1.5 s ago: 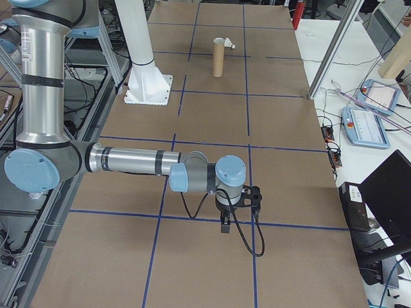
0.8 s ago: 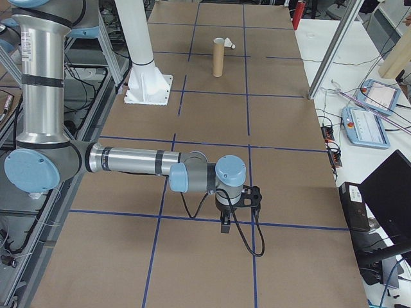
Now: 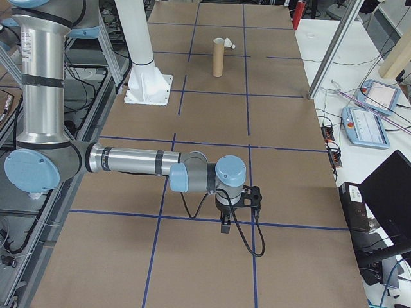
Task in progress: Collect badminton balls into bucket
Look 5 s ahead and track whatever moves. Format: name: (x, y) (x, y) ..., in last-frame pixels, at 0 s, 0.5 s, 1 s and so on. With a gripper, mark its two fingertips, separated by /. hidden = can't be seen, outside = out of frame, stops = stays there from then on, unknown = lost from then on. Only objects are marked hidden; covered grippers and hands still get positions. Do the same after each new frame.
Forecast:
white shuttlecock: (229, 44) (229, 44) (229, 44) (229, 44) (229, 44) (229, 44) (229, 44) (229, 42) (228, 39) (227, 35) (227, 28)
right gripper: outside outside outside (225, 20)/(233, 19) (225, 29)/(233, 27) (225, 38)/(234, 35) (225, 40)/(235, 38) (226, 39)/(234, 38) (227, 36)/(231, 35) (227, 32)/(229, 31) (226, 26)/(228, 25)

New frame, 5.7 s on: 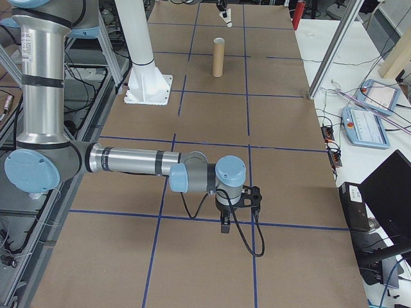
white shuttlecock: (226, 18) (227, 20) (229, 22) (229, 25) (226, 28) (222, 31) (220, 38) (219, 43) stops
right gripper: (224, 17)/(226, 15) (225, 19)/(227, 17) (226, 22)/(228, 20) (226, 25)/(228, 22) (222, 29)/(224, 25) (218, 31)/(220, 28) (216, 33)/(219, 29) (214, 34)/(217, 29) (214, 31)/(215, 25) (231, 20)/(232, 14) outside

